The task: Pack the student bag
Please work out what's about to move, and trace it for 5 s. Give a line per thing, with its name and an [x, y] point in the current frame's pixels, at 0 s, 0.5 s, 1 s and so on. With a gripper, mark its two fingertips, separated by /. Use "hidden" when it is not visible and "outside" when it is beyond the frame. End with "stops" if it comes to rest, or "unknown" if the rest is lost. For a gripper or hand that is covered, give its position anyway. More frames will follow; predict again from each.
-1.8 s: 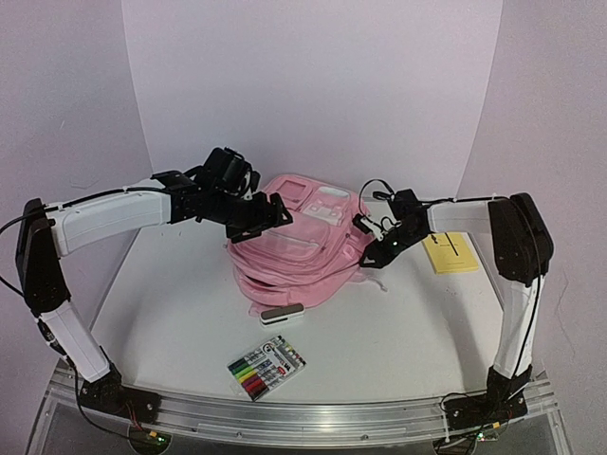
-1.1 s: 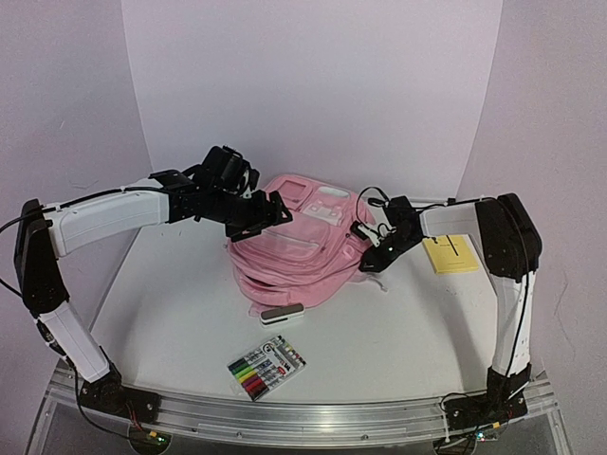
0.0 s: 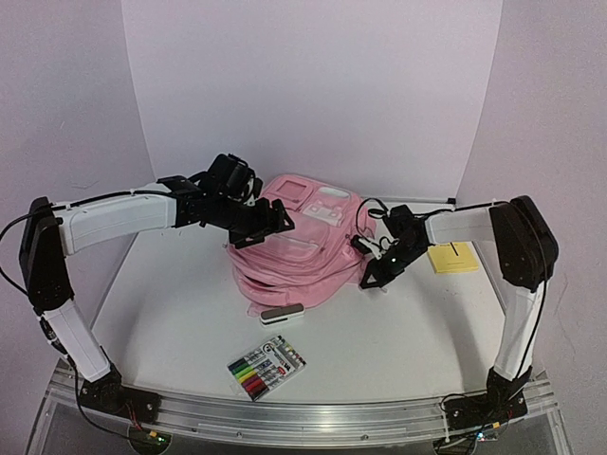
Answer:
robot's left gripper: [264, 239]/[293, 227] [265, 240]/[294, 228] [264, 241]/[293, 229] [264, 241]/[293, 230] [264, 241]/[293, 230] [264, 239]/[293, 228] [264, 239]/[293, 228] [266, 237]/[294, 226] [265, 244]/[297, 237] [290, 268]/[317, 290] [301, 273]/[312, 285]
robot's right gripper: [363, 285]/[363, 285] [365, 267]/[374, 265] [355, 266]/[368, 262] [373, 266]/[389, 260] [366, 257]/[376, 253] [360, 271]/[367, 266] [359, 270]/[360, 269] [361, 280]/[361, 280] [363, 269]/[363, 269] stops

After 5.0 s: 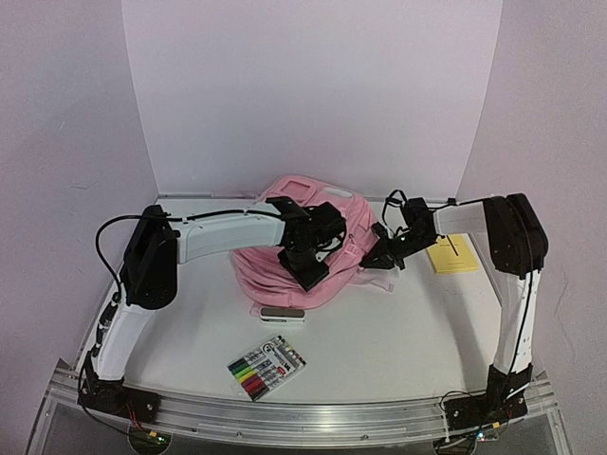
robot's left gripper: [299, 272]/[312, 286] [313, 278]/[313, 278] [320, 277]/[320, 277] [317, 277]/[317, 277] [303, 258]/[314, 262] [327, 268]/[345, 273] [336, 284]/[356, 285] [329, 284]/[346, 283] [330, 282]/[330, 282] [321, 287]/[323, 287] [317, 285]/[336, 284]
robot's right gripper: [362, 265]/[362, 265] [362, 278]/[362, 278] [350, 287]/[350, 287] [332, 292]/[333, 293] [351, 248]/[363, 256] [352, 258]/[366, 265] [345, 263]/[361, 272] [340, 258]/[352, 270] stops

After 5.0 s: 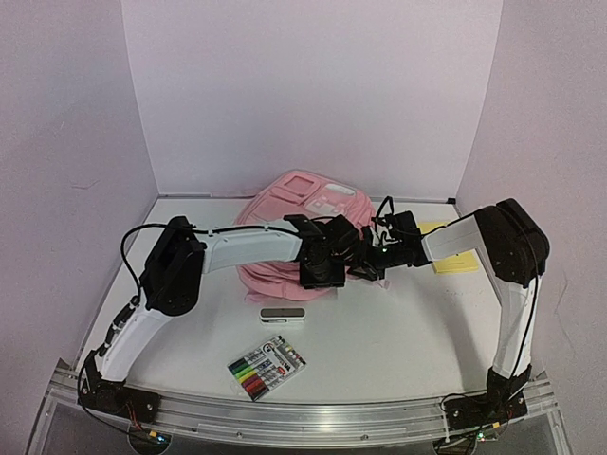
pink backpack: [303, 236] [302, 234] [301, 233] [301, 233] [302, 234] [307, 233] [313, 234] stops
robot's left gripper: [317, 284]/[335, 283] [313, 284]/[325, 282] [310, 284]/[312, 284] [308, 285]/[310, 285] [301, 286]/[302, 286] [276, 292]/[278, 292] [312, 286]/[314, 286] [332, 285]/[333, 285] [331, 290]/[333, 290] stops
robot's right gripper: [338, 262]/[348, 271] [338, 262]/[348, 271] [337, 262]/[350, 275] [332, 260]/[343, 272] [339, 263]/[339, 264] [352, 260]/[352, 260] [364, 231]/[378, 246] [346, 263]/[359, 277] [352, 276]/[352, 276] [350, 261]/[364, 276] [346, 271]/[347, 272]

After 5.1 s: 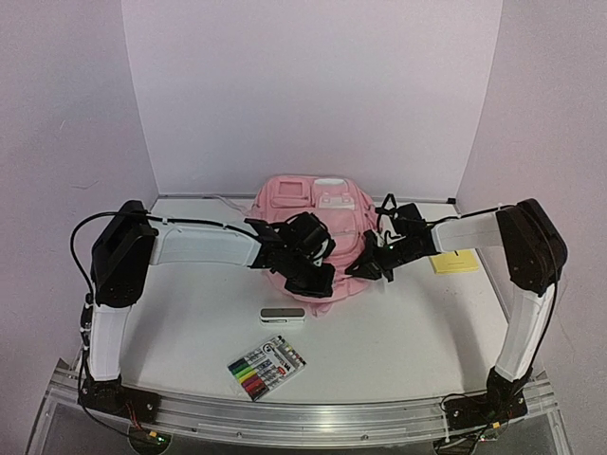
pink backpack: [316, 236] [319, 237] [321, 237] [324, 238] [326, 240] [327, 244] [328, 246] stops
robot's left gripper: [329, 295]/[330, 295] [304, 289]/[306, 289] [314, 288]/[315, 288] [318, 287]/[319, 287] [314, 289]/[315, 289] [285, 274]/[286, 273] [268, 265]/[269, 265] [266, 261]/[267, 261] [239, 232]/[260, 224] [250, 258]/[282, 245] [271, 274]/[286, 267]
robot's right gripper: [349, 273]/[349, 273] [378, 267]/[379, 267] [370, 245]/[383, 240] [351, 287]/[355, 266] [345, 277]/[345, 277] [359, 277]/[359, 277] [360, 282]/[360, 282] [360, 283]/[360, 283] [311, 284]/[317, 271] [360, 210]/[384, 203] [367, 254]/[386, 254]

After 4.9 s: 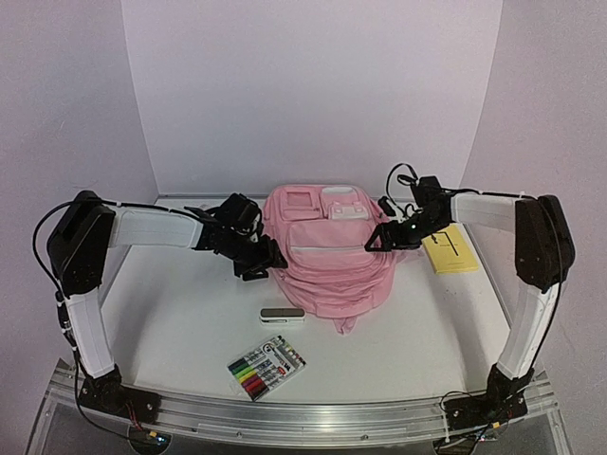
pink backpack: [328, 250] [317, 249] [313, 248] [312, 248] [313, 248] [317, 248] [324, 248] [329, 255] [331, 263] stops
gray and white stapler: [282, 316] [262, 316] [224, 311] [218, 310] stops
robot's left gripper: [268, 275]/[286, 265] [260, 256]/[265, 253] [243, 231]/[258, 223] [241, 255]/[258, 246] [250, 258]/[266, 250] [261, 257]/[262, 256] [266, 254]/[267, 254] [261, 247]/[262, 246] [251, 240]/[264, 230] [300, 294]/[314, 293] [294, 314]/[307, 314]
robot's right gripper: [367, 248]/[388, 246] [341, 270]/[359, 270] [362, 229]/[378, 224] [366, 251]/[375, 244] [364, 259]/[369, 254] [370, 254]/[371, 253] [357, 276]/[357, 275] [330, 288]/[330, 288] [309, 275]/[319, 267] [334, 278]/[342, 264] [336, 281]/[344, 266]

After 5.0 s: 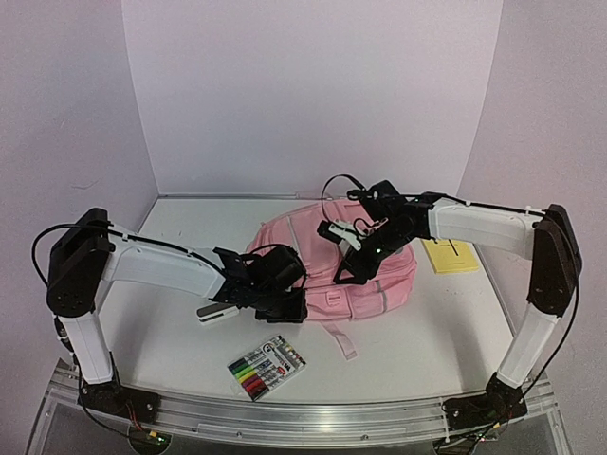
pink backpack: [331, 263] [331, 263] [331, 263] [329, 257] [321, 251] [316, 250] [316, 250] [316, 250] [317, 252] [321, 252] [322, 251]
robot's left gripper: [292, 314]/[306, 314] [299, 308]/[311, 308] [304, 304]/[305, 303] [278, 288]/[280, 288] [307, 284]/[308, 284] [309, 289]/[310, 289] [310, 290]/[311, 290] [310, 290]/[311, 290] [293, 285]/[294, 284] [275, 268]/[277, 268] [284, 274]/[285, 274]
robot's right gripper: [336, 281]/[344, 266] [336, 285]/[344, 271] [339, 285]/[346, 273] [350, 282]/[354, 272] [361, 251]/[366, 238] [344, 254]/[346, 236] [330, 263]/[330, 254] [327, 274]/[326, 265] [330, 266]/[330, 265] [353, 258]/[353, 251] [330, 265]/[330, 245]

